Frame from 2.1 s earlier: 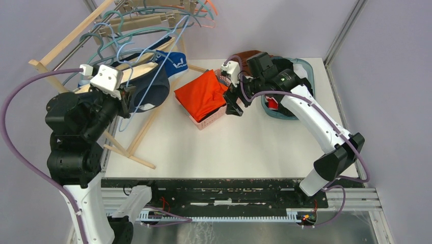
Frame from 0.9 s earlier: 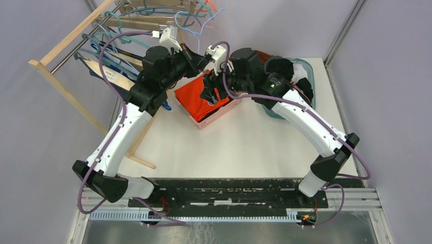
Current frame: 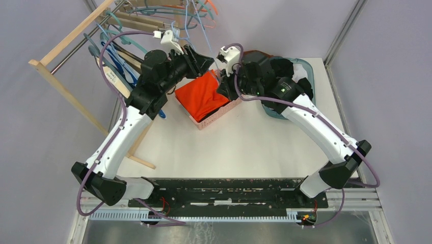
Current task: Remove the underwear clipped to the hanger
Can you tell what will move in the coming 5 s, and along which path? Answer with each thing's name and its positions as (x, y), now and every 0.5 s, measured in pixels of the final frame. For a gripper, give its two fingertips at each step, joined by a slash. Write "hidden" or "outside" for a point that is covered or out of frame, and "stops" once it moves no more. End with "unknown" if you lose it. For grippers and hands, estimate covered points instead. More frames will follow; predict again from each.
light blue wire hanger: (200, 32) (225, 39) (215, 78) (212, 94) (189, 79) (185, 75) (183, 70) (183, 71) (186, 74) (187, 76) (189, 79)
navy underwear with cream waistband: (118, 80) (116, 81) (118, 82) (118, 83) (122, 87) (122, 88) (122, 88) (119, 86) (123, 87) (122, 85) (126, 77)
grey-blue plastic hanger: (109, 61) (108, 62) (108, 62) (110, 62) (114, 67) (114, 66) (113, 66) (113, 64) (118, 66) (118, 63) (122, 54)
blue underwear with white lettering: (134, 77) (124, 76) (128, 77) (126, 75) (135, 81) (134, 81) (132, 80) (134, 79) (142, 78) (138, 75) (138, 69)
beige underwear: (143, 70) (138, 69) (145, 70) (141, 69) (144, 70) (144, 70) (144, 70) (144, 69) (146, 68) (144, 64) (144, 57)
robot's left gripper: (207, 60)/(214, 59) (201, 76)/(216, 89) (166, 83)/(183, 106) (139, 74)/(163, 96) (90, 68)/(127, 81) (78, 70)/(116, 75) (75, 81)/(112, 87) (33, 113)/(73, 107) (51, 95)/(84, 90) (62, 87)/(80, 84) (60, 80)/(73, 78)
robot's right gripper: (219, 89)/(219, 89) (243, 91)/(243, 91) (249, 121)/(249, 121) (237, 121)/(237, 121) (213, 108)/(213, 108) (195, 93)/(195, 93) (201, 99)/(201, 99) (206, 100)/(206, 100) (207, 103)/(207, 103) (208, 105)/(208, 105) (210, 107)/(210, 107)

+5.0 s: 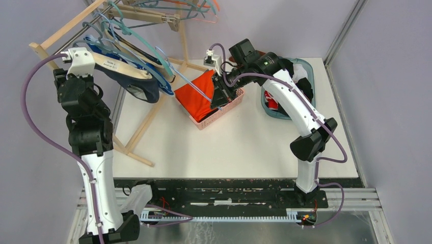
light blue wire hanger: (189, 79) (189, 79) (189, 79) (189, 80) (190, 83) (189, 84) (180, 77) (173, 74) (173, 81) (194, 77) (203, 81)
wooden clothes rack: (121, 62) (126, 70) (130, 73) (124, 68) (111, 64) stops
navy underwear with cream waistband: (126, 76) (126, 90) (132, 90) (121, 87) (101, 75) (98, 74) (103, 80) (97, 80) (107, 80) (100, 78) (103, 79)
grey-blue plastic hanger: (121, 53) (123, 66) (129, 67) (117, 61) (92, 56) (89, 60) (94, 65) (90, 65) stops
blue underwear with white lettering: (138, 68) (138, 78) (146, 80) (136, 76) (116, 71) (113, 73) (119, 81) (111, 80) (124, 78) (117, 79) (123, 77)
beige underwear: (144, 57) (145, 66) (149, 68) (140, 63) (123, 57) (124, 60) (129, 67) (122, 67) (132, 64) (126, 66) (131, 65)
robot's left gripper: (60, 79)/(73, 77) (70, 90)/(83, 88) (81, 96)/(94, 95) (67, 83)/(79, 80) (33, 77)/(45, 74) (41, 91)/(66, 87) (51, 98)/(82, 93) (40, 100)/(75, 93) (87, 93)/(119, 97) (126, 113)/(146, 125) (135, 133)/(152, 142)
robot's right gripper: (210, 107)/(210, 107) (211, 107)/(211, 107) (211, 107)/(211, 107) (211, 108)/(211, 108) (212, 110)/(212, 110) (212, 111)/(212, 111) (205, 110)/(205, 110) (197, 104)/(197, 104) (196, 109)/(196, 109) (218, 106)/(218, 106) (222, 109)/(222, 109)

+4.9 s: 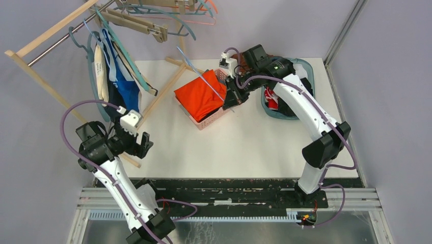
light blue wire hanger: (205, 79) (194, 90) (196, 94) (202, 94) (205, 94) (209, 94) (211, 93) (212, 92) (217, 86) (214, 86) (210, 87)
wooden clothes rack: (110, 67) (110, 67) (110, 67) (110, 67) (111, 67) (111, 67) (114, 68) (129, 60) (139, 53) stops
pink basket with red cloth: (209, 98) (209, 98) (209, 98) (209, 98) (209, 98) (209, 98) (210, 101) (214, 105) stops
navy underwear with cream waistband: (104, 80) (97, 75) (97, 76) (98, 71) (102, 70) (106, 70) (109, 72) (121, 65) (130, 58) (126, 66) (129, 65)
grey-blue plastic hanger: (92, 66) (85, 65) (84, 64) (86, 59) (92, 58) (96, 59) (99, 62) (112, 52) (122, 44) (118, 49) (117, 49)
blue underwear with white lettering: (124, 78) (119, 76) (121, 79) (123, 77) (123, 79) (127, 80) (130, 85) (141, 77) (147, 67) (142, 74) (135, 80)
beige underwear: (132, 65) (128, 65) (130, 67) (133, 65) (136, 68) (142, 69) (147, 75) (160, 68) (167, 58) (162, 63) (160, 57)
robot's left gripper: (136, 132)/(153, 142) (129, 139)/(145, 147) (129, 124)/(145, 132) (129, 110)/(144, 119) (146, 110)/(152, 115) (149, 110)/(151, 112) (152, 115)/(153, 118) (163, 110)/(164, 113) (170, 97)/(173, 106) (147, 100)/(158, 112) (140, 124)/(154, 135)
robot's right gripper: (223, 108)/(223, 108) (209, 121)/(209, 121) (217, 119)/(217, 119) (220, 119)/(220, 119) (222, 118)/(222, 118) (226, 117)/(226, 117) (227, 116)/(227, 116) (228, 116)/(228, 116) (234, 112)/(234, 112) (230, 113)/(230, 113) (228, 114)/(228, 114)

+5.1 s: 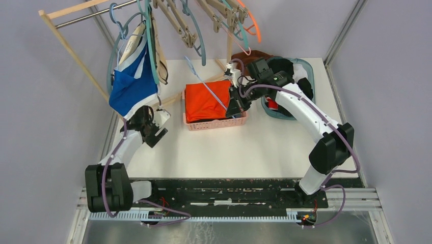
light blue wire hanger: (209, 87) (196, 64) (185, 49) (176, 36) (174, 34) (174, 34) (173, 35) (176, 37) (177, 40) (176, 41) (179, 38)
grey-blue plastic hanger: (117, 49) (124, 46) (128, 44) (131, 43) (130, 39) (127, 40) (128, 39) (129, 41) (129, 42) (125, 44) (124, 44)
blue underwear with white lettering: (134, 81) (141, 70) (147, 65) (153, 62) (154, 60) (156, 59) (155, 58) (149, 60) (144, 63) (143, 68) (139, 70)
beige underwear: (159, 56) (158, 58) (160, 59) (164, 57) (160, 50) (156, 47) (155, 46) (156, 50) (157, 54) (160, 56) (156, 55)
robot's left gripper: (140, 130)/(153, 141) (130, 147)/(143, 161) (130, 147)/(143, 162) (131, 143)/(144, 158) (130, 140)/(144, 154) (130, 140)/(143, 155) (126, 139)/(141, 154) (127, 128)/(144, 144) (114, 94)/(139, 99) (116, 60)/(135, 60) (102, 55)/(121, 53)
robot's right gripper: (226, 115)/(226, 115) (213, 107)/(213, 107) (193, 77)/(193, 77) (187, 74)/(187, 74) (182, 67)/(182, 67) (180, 67)/(180, 67) (178, 67)/(180, 67) (183, 71)/(192, 66) (201, 94)/(211, 84) (212, 106)/(222, 94) (216, 108)/(225, 96)

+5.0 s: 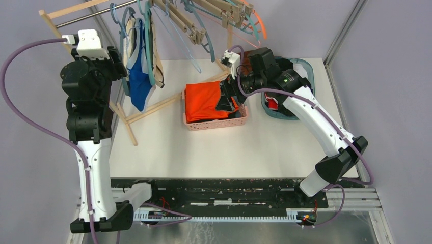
light blue wire hanger: (179, 38) (177, 38) (178, 39) (177, 40) (175, 42) (174, 45) (174, 47) (174, 47) (174, 46) stops
wooden clothes rack: (140, 53) (140, 53) (140, 53) (140, 53) (140, 54) (140, 59) stops
navy underwear with cream waistband: (132, 57) (130, 58) (128, 58) (125, 58) (121, 62) (120, 67) (120, 69) (123, 65) (126, 89) (130, 130) (145, 159)
grey-blue plastic hanger: (124, 44) (122, 45) (120, 46) (114, 46) (106, 49) (105, 55) (106, 56) (109, 53) (116, 72) (127, 107) (153, 131)
blue underwear with white lettering: (139, 70) (139, 69) (138, 69) (137, 68) (138, 66) (139, 76) (139, 81) (137, 77) (138, 75) (140, 73) (143, 74)
beige underwear: (156, 55) (158, 56) (159, 57) (157, 57) (155, 57) (158, 64) (159, 69) (160, 68) (159, 68) (158, 69) (161, 65)
robot's left gripper: (102, 54)/(121, 53) (113, 56)/(125, 56) (115, 57)/(122, 57) (112, 60)/(115, 60) (107, 63)/(110, 63) (103, 76)/(106, 76) (109, 71)/(112, 71) (109, 67)/(112, 68) (106, 80)/(109, 80) (101, 118)/(104, 119) (134, 146)/(135, 147)
robot's right gripper: (216, 107)/(225, 95) (219, 108)/(229, 97) (220, 108)/(229, 97) (223, 109)/(232, 98) (224, 108)/(233, 98) (225, 108)/(233, 98) (224, 108)/(233, 99) (224, 109)/(232, 100) stops

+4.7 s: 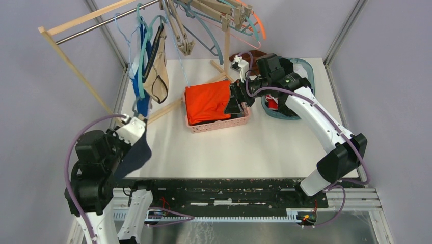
navy underwear with cream waistband: (132, 150) (161, 153) (189, 129) (204, 109) (207, 110) (208, 109) (210, 109) (212, 108) (214, 108) (216, 109) (217, 111)
grey-blue plastic hanger: (132, 124) (167, 127) (191, 105) (203, 79) (205, 78) (205, 78) (204, 78) (204, 77) (203, 78) (202, 81) (203, 86)
beige underwear: (157, 69) (160, 63) (159, 61) stops
robot's left gripper: (117, 137)/(119, 138) (148, 143)/(150, 145) (167, 119)/(169, 120) (174, 103)/(175, 105) (176, 103)/(177, 105) (177, 106)/(178, 108) (177, 107)/(178, 109) (174, 100)/(175, 101) (173, 102)/(174, 103) (173, 104)/(174, 105) (173, 109)/(174, 111)
robot's right gripper: (225, 111)/(233, 102) (226, 114)/(233, 105) (241, 124)/(249, 111) (244, 119)/(253, 105) (241, 104)/(248, 91) (241, 102)/(248, 89) (243, 99)/(243, 98) (253, 97)/(253, 97) (259, 94)/(259, 94) (266, 92)/(266, 92) (270, 93)/(270, 93)

